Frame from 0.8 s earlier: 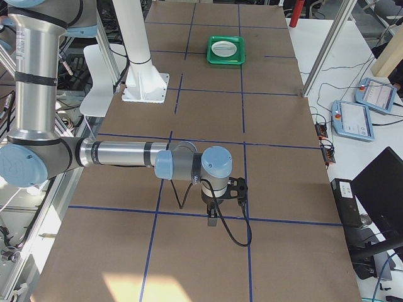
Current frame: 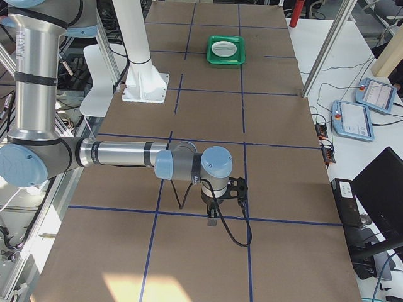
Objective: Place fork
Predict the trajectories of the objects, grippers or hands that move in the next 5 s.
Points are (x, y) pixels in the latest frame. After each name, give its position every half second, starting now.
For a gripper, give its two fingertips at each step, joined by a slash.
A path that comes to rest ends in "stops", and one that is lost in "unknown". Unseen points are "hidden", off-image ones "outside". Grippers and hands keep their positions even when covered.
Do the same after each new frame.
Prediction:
right gripper: outside outside outside (224, 34)/(224, 32) (223, 40)/(223, 38) (222, 46)/(222, 44) (221, 49)/(221, 47) (221, 50)/(221, 48) (221, 50)/(221, 48) (222, 48)/(222, 47) (223, 46)/(223, 45)

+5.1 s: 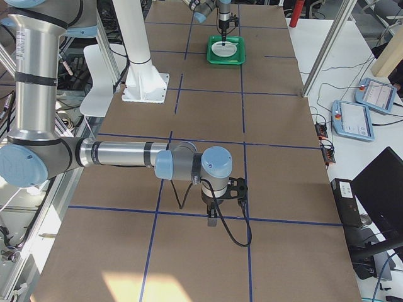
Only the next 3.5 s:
right gripper: (224, 45)/(224, 44) (223, 42)/(223, 41) (223, 39)/(223, 38) (223, 40)/(223, 38) (224, 29)/(224, 27) outside outside outside

